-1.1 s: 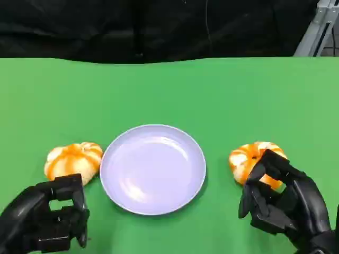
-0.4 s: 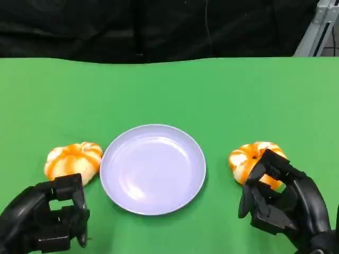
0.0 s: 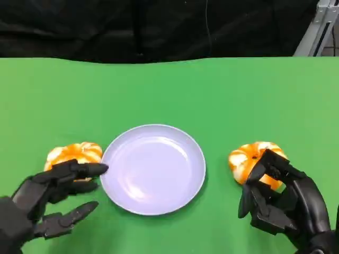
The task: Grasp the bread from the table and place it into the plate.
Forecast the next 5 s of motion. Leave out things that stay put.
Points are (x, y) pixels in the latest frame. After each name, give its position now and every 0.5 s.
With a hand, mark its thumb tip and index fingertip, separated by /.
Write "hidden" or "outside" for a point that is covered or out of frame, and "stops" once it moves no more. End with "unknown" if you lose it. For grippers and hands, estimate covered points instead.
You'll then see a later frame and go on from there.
orange-striped round bread: (74, 164) (74, 164) (74, 164) (75, 163) (76, 164) (76, 164) (75, 157) (86, 147) (115, 134) (148, 157) (157, 159)
left robot hand: (97, 203)/(108, 168) (91, 211)/(94, 157) (82, 190)/(85, 146) (80, 186)/(78, 150) (82, 186)/(80, 151) (84, 185)/(81, 152) (80, 179)/(77, 146) (88, 171)/(86, 138) (113, 159)/(115, 124) (145, 180)/(150, 147) (149, 185)/(163, 149)

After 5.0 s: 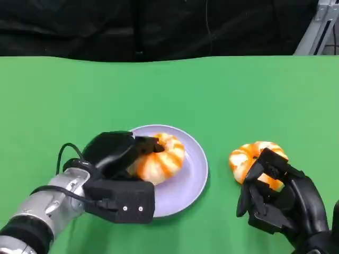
orange-striped round bread: (157, 159) (155, 154) (153, 150) (154, 149) (165, 145) (179, 155) (186, 155) stops
left robot hand: (149, 185)/(163, 149) (149, 186)/(160, 145) (148, 187)/(158, 142) (149, 183)/(159, 142) (155, 172)/(164, 140) (157, 166)/(162, 143) (157, 158)/(149, 151) (133, 172)/(126, 159) (85, 219)/(80, 190) (75, 237)/(67, 209) (74, 241)/(67, 213)

